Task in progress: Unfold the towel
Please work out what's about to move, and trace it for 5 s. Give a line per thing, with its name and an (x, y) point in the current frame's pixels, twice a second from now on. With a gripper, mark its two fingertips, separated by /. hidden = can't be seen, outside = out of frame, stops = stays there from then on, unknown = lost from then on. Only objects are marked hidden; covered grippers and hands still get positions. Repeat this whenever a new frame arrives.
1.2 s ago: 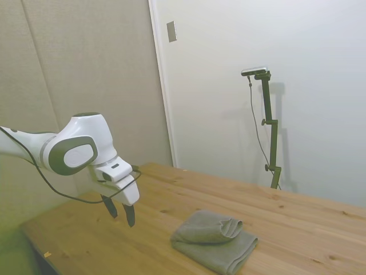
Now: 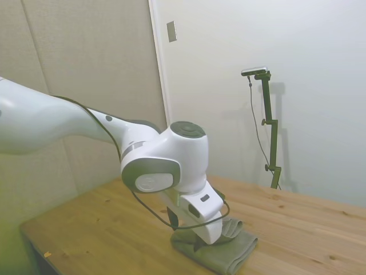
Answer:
gray towel: (214, 241) (214, 241) (214, 241) (214, 241) (214, 241) (214, 240) (214, 239) (212, 237) (208, 234) (202, 230) (199, 230)
gripper: (197, 249)/(177, 229) (220, 254)/(199, 230) (229, 245)/(207, 225) (228, 246)/(207, 226) (223, 242)/(210, 231) (219, 240)/(214, 236) (214, 225)/(214, 225) (195, 211)/(195, 211) (179, 202)/(179, 202) (164, 200)/(164, 200) (161, 204)/(161, 204)

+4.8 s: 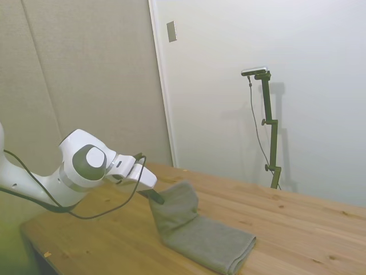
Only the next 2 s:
gripper: (161, 200)/(161, 200) (160, 208)/(160, 208) (161, 208)/(157, 208) (153, 210)/(143, 210) (140, 211)/(130, 208)

